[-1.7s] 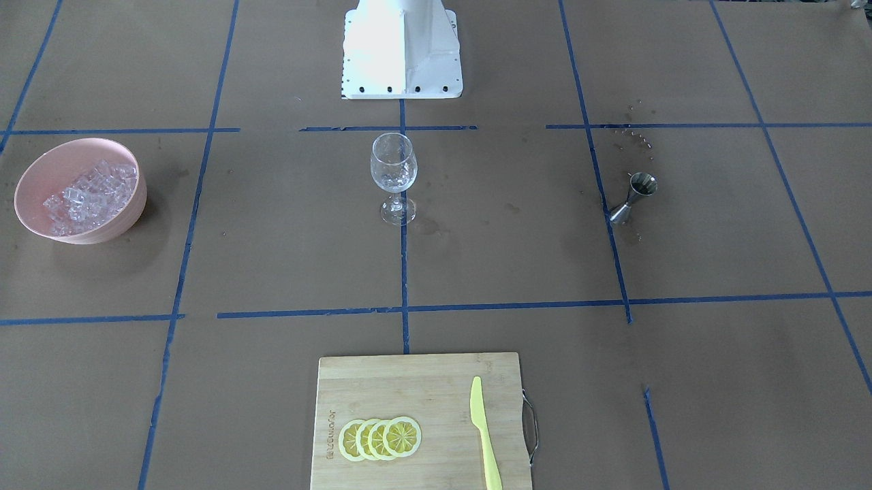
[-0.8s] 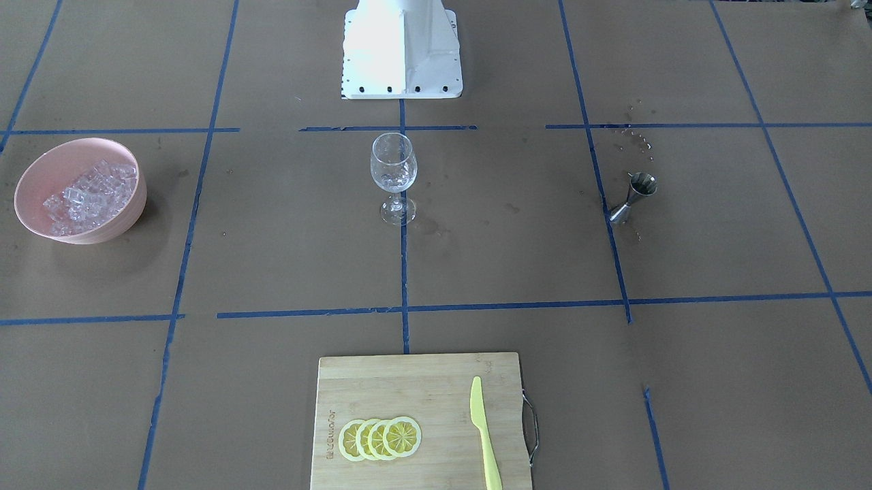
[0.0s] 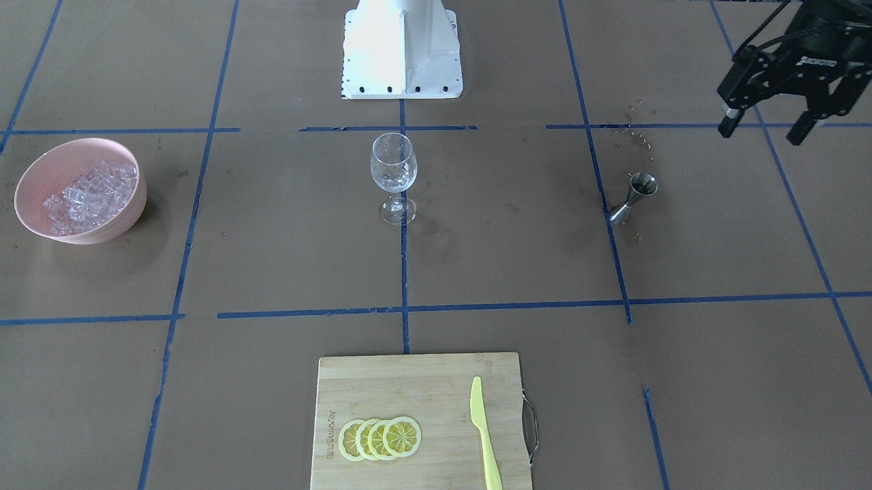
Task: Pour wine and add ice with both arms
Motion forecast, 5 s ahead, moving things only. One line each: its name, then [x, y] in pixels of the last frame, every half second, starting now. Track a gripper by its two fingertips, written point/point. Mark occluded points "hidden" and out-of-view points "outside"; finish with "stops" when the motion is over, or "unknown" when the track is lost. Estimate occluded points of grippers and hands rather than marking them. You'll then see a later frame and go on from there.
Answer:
robot's left gripper: [794, 141]/[729, 134] [738, 127]/[685, 119] [684, 133]/[638, 132] [659, 156]/[616, 159] [663, 181]/[619, 186] [659, 195]/[616, 201] [647, 205]/[610, 211] [646, 208]/[615, 213] [646, 209]/[620, 213] [642, 212]/[629, 214] [641, 203]/[631, 205]

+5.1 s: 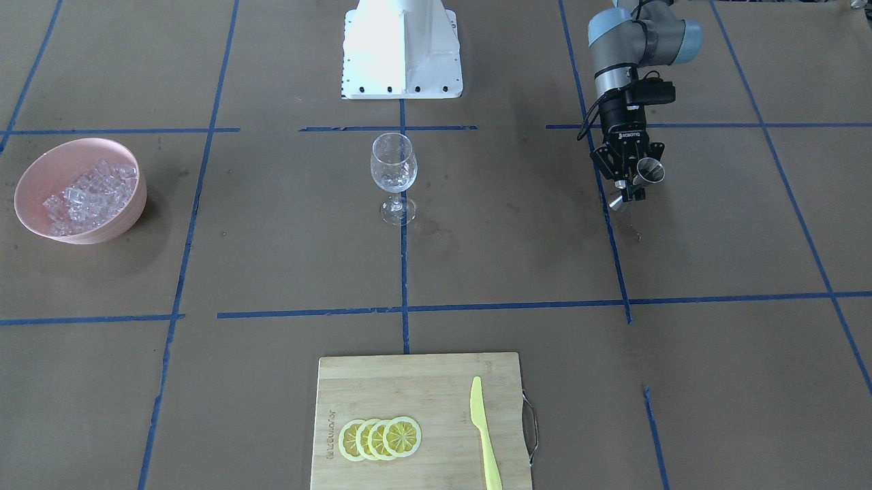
steel jigger: [638, 182] [617, 169] [597, 156] [576, 142] [545, 137] [498, 132] [469, 135] [453, 138] [445, 136] [437, 134] [433, 133]
robot's left gripper: [640, 201]/[630, 202] [627, 183]/[616, 183] [606, 174]/[593, 174] [581, 168]/[567, 167] [549, 163]/[535, 162] [504, 157]/[490, 156] [475, 167]/[463, 166] [460, 160]/[448, 160] [446, 157]/[437, 157] [443, 155]/[437, 158] [437, 152]/[433, 155]
robot's right gripper: outside outside outside [6, 183]/outside [34, 174]/outside [46, 175]/outside [58, 175]/[7, 176] [64, 176]/[13, 176] stops

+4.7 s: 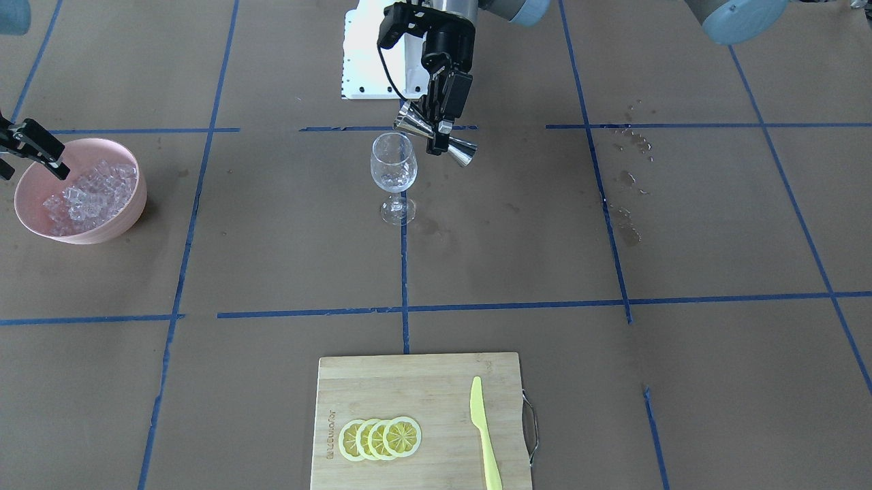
steel jigger: [433, 133] [433, 132] [433, 130] [433, 129] [434, 129] [440, 127] [464, 136] [521, 147] [579, 156] [623, 155] [667, 154]
robot's left gripper: [440, 153]/[435, 156] [436, 152]/[433, 155] [436, 150]/[434, 153] [439, 149]/[439, 153] [439, 149]/[440, 154] [443, 145]/[444, 150] [467, 153]/[466, 158] [529, 170]/[524, 175] [593, 174]/[584, 179] [653, 172]/[642, 176] [680, 170]/[669, 175]
robot's right gripper: [65, 177]/[15, 177] [66, 177]/[15, 177] [65, 177]/[15, 177] [66, 177]/[15, 177] [66, 177]/[15, 177] [66, 177]/[15, 178] [65, 179]/[14, 180] [67, 185]/[15, 184] [86, 188]/[33, 187] [99, 191]/[47, 190] [99, 193]/[60, 193]

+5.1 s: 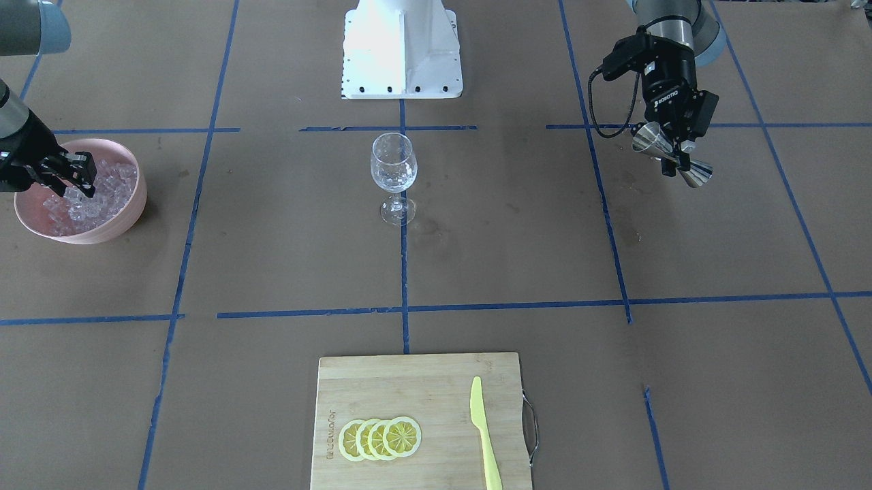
steel jigger: [670, 154] [673, 161] [677, 169] [680, 176] [665, 185] [649, 194] [640, 200] stops
clear ice cube: [76, 196] [72, 193] [68, 190] [64, 187] [73, 183] [82, 180] [95, 177] [111, 175] [128, 173] [167, 168] [209, 166]
robot's left gripper: [683, 170]/[672, 175] [686, 172]/[674, 176] [698, 182]/[685, 186] [692, 196]/[678, 197] [675, 202]/[663, 202] [648, 210]/[637, 209] [640, 219]/[629, 218] [642, 220]/[630, 219] [644, 220]/[628, 219] [649, 219]/[623, 217] [662, 206]/[615, 201]
robot's right gripper: [95, 194]/[66, 194] [87, 195]/[73, 195] [76, 193]/[61, 194] [78, 188]/[62, 190] [95, 186]/[80, 188] [103, 181]/[88, 183] [104, 180]/[88, 182] [108, 178]/[93, 181] [143, 175]/[128, 179] [184, 166]/[170, 172] [222, 162]/[208, 168]

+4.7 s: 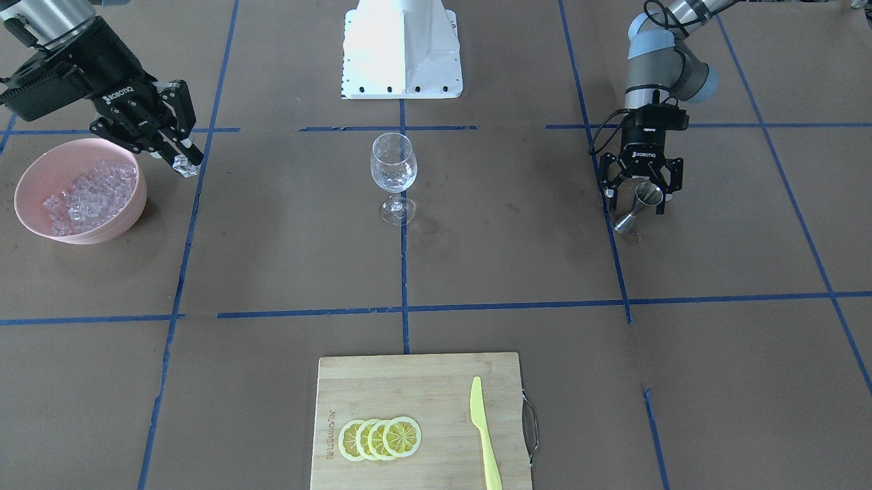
clear ice cube: [185, 166] [229, 166] [272, 165] [316, 165] [349, 155] [382, 145] [392, 151] [393, 165] [394, 176] stops
robot's left gripper: [656, 216]/[617, 213] [661, 198]/[615, 190] [647, 177]/[603, 166] [638, 142]/[594, 134] [664, 133]/[618, 126] [691, 135]/[642, 126] [711, 138]/[657, 130] [732, 135]/[670, 128] [767, 139]/[696, 132] [835, 193]/[758, 181] outside/[856, 224]
robot's right gripper: [200, 164]/[186, 169] [243, 158]/[229, 164] [276, 158]/[261, 163] [330, 162]/[315, 168] [384, 155]/[370, 162] [401, 139]/[387, 145] [400, 137]/[386, 142] [414, 124]/[370, 139] [388, 123]/[332, 138] [268, 183]/[204, 193] [103, 226]/[28, 239]

